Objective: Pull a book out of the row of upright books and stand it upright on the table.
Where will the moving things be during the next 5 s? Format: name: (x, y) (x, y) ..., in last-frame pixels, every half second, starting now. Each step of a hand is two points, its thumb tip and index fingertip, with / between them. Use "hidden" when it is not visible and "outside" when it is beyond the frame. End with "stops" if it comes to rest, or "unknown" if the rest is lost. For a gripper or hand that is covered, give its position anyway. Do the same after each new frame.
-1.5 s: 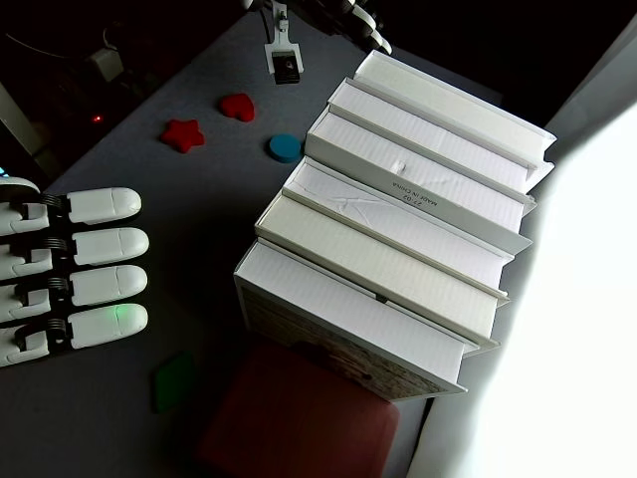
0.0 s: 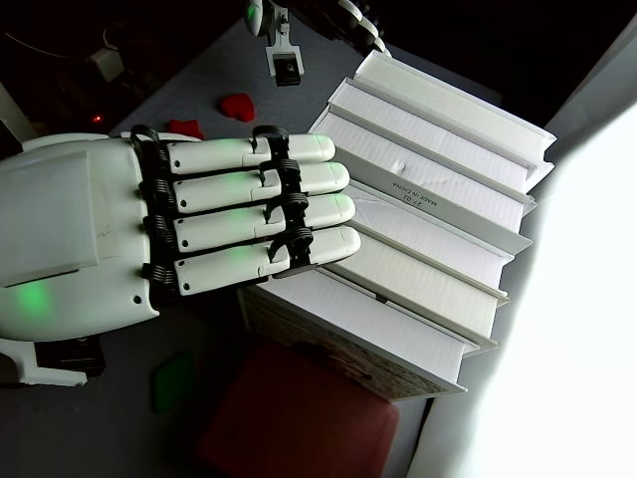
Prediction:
white book with creased page edge: (394, 228) (370, 213) (328, 197) (275, 181) (254, 174) (254, 174) (254, 174) (250, 185) (229, 193) (191, 185) (150, 174)
book with brown picture cover: (346, 324) (346, 324) (345, 324) (345, 325) (344, 326) (344, 326) (344, 326) (334, 348) (307, 392) (302, 401) (303, 399)
cream book: (379, 271) (379, 272) (378, 272) (377, 273) (376, 273) (376, 273) (376, 273) (361, 297) (330, 340) (324, 348) (324, 345)
white book with logo and MADE IN CHINA print: (400, 209) (400, 209) (400, 209) (400, 209) (400, 209) (400, 209) (400, 209) (398, 211) (388, 217) stops
left robot hand: (174, 289)/(359, 240) (139, 250)/(327, 190) (93, 233)/(276, 158) (42, 230)/(212, 140) (10, 217)/(162, 127) (130, 194)/(251, 77) (156, 201)/(277, 68) (161, 189)/(240, 84) (131, 174)/(202, 89) (98, 166)/(150, 85) (66, 160)/(94, 79)

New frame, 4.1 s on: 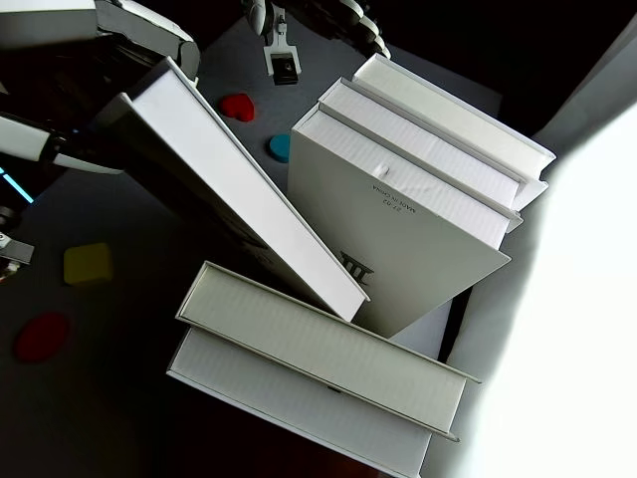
white book with creased page edge: (224, 194) (183, 183) (142, 171) (118, 162) (120, 157) (138, 162) (184, 184) (203, 187) (194, 193) (186, 199) (211, 188)
left robot hand: (123, 171)/(194, 90) (91, 165)/(139, 84) (59, 158)/(83, 77) (43, 149)/(56, 73) (50, 137)/(72, 70) (64, 124)/(109, 78) (105, 123)/(186, 113) (139, 125)/(232, 109) (136, 135)/(259, 88) (134, 144)/(287, 67) (114, 138)/(272, 58)
right robot hand: (258, 34)/(389, 58) (259, 32)/(390, 57) (259, 30)/(391, 56) (258, 29)/(393, 55) (252, 28)/(394, 54) (268, 37)/(395, 57) (268, 48)/(391, 55) (270, 50)/(393, 55) (268, 47)/(393, 55) (267, 44)/(392, 56) (266, 39)/(392, 55)

